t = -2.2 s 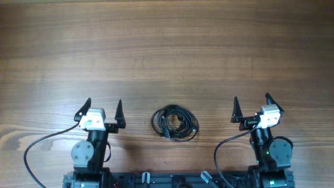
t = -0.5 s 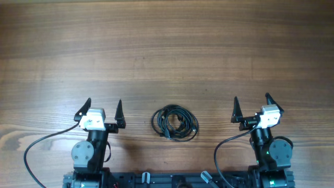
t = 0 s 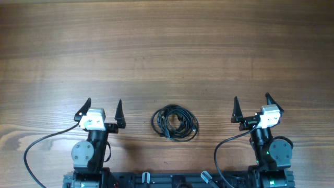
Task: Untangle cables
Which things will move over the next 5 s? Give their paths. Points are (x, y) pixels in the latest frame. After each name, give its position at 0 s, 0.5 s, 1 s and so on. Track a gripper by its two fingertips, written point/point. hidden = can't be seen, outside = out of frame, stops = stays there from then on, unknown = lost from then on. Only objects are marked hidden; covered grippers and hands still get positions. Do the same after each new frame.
robot's left gripper: (91, 99)/(119, 100) (91, 99)/(119, 100) (91, 99)/(119, 100) (91, 99)/(119, 100) (92, 98)/(120, 101) (112, 96)/(137, 113) (129, 106)/(151, 104) (147, 123)/(172, 119) (159, 124)/(173, 121) (161, 124)/(171, 123) (166, 122)/(168, 122)

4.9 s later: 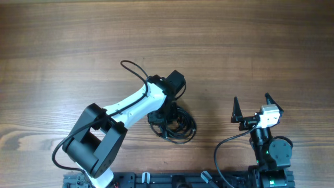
single black cable: (174, 124) (178, 121) (182, 117) (186, 102) (179, 88) (178, 90) (177, 96) (174, 98) (172, 99) (177, 109) (189, 125)
coiled black cable bundle: (174, 125) (175, 122) (177, 120) (177, 109) (172, 99) (170, 99) (169, 104) (167, 106) (165, 106) (165, 109) (166, 114)
robot's left gripper: (164, 124)/(167, 124) (170, 119)/(170, 119) (177, 117)/(177, 117) (174, 98)/(174, 98) (164, 75)/(164, 75) (154, 94)/(155, 94) (160, 98)/(160, 98) (151, 100)/(152, 99) (150, 100)/(152, 99) (150, 100)/(152, 99) (142, 101)/(150, 96)

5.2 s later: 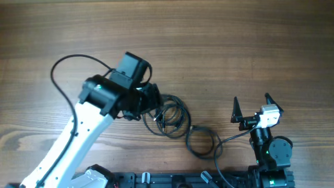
single black cable: (193, 132) (193, 132) (194, 133) (194, 133) (194, 133) (196, 132) (201, 129) (202, 129) (204, 127) stops
robot's left gripper: (143, 109)/(161, 101) (147, 114)/(166, 108) (159, 129)/(179, 123) (174, 136)/(195, 130) (186, 135)/(203, 134) (191, 135)/(201, 135) (196, 131)/(204, 131) (196, 127)/(206, 128) (203, 127)/(203, 127) (214, 100)/(214, 100) (199, 86)/(203, 85)

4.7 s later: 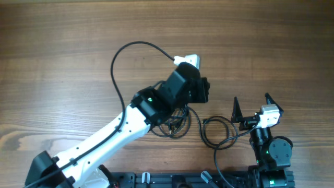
single black cable: (204, 126) (204, 126) (204, 126) (204, 126) (195, 103) (194, 101) (197, 91) (197, 80) (192, 77) (199, 66) (199, 66)
coiled black cable bundle: (168, 116) (168, 116) (168, 116) (168, 116) (165, 116) (165, 116) (165, 116) (166, 111) (169, 99) stops
robot's left gripper: (209, 85)/(209, 85) (196, 106)/(209, 107) (203, 122)/(216, 125) (206, 119)/(211, 120) (185, 92)/(188, 92) (183, 88)/(191, 89) (189, 86)/(189, 86) (194, 38)/(194, 38) outside (161, 35)/(177, 37) (163, 62)/(182, 64)

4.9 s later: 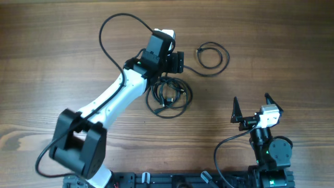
single black cable: (199, 66) (199, 66) (199, 66) (199, 66) (199, 66) (199, 66) (199, 66) (193, 67) (200, 37) (189, 23) (187, 19)
coiled black cable bundle: (169, 97) (169, 97) (169, 97) (169, 97) (169, 97) (169, 97) (169, 97) (169, 97) (180, 84) (180, 70) (168, 84)
robot's left gripper: (163, 56)/(183, 59) (147, 65)/(172, 64) (134, 85)/(159, 81) stops
robot's right gripper: (236, 98)/(265, 94) (236, 98)/(265, 94) (221, 107)/(235, 97) (246, 54)/(278, 49) (215, 47)/(233, 59) (205, 62)/(217, 73) (202, 69)/(212, 78) (207, 75)/(208, 76) (211, 32)/(211, 32) (201, 7)/(201, 7) (198, 7)/(198, 7)

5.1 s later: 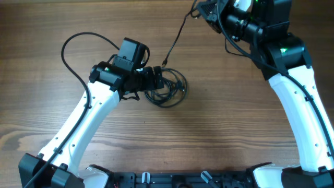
single black cable: (188, 18) (182, 28) (177, 37) (169, 35) (168, 28) (176, 33) (177, 33) (182, 35) (184, 36) stops
robot's left gripper: (136, 84)/(162, 80) (152, 60)/(173, 64) (155, 61)/(163, 65) (158, 64)/(158, 65) (175, 47)/(175, 47) (187, 55)/(187, 55) (190, 51)/(190, 51) (203, 50)/(203, 50) (206, 50)/(206, 50) stops
robot's right gripper: (199, 7)/(199, 7) (193, 21)/(194, 21) (184, 30)/(184, 30) (207, 26)/(226, 45) (198, 30)/(221, 41) (191, 39)/(213, 43) (181, 51)/(195, 50) (179, 45)/(191, 45) (185, 43)/(189, 44) (181, 38)/(188, 39) (182, 39)/(191, 39)

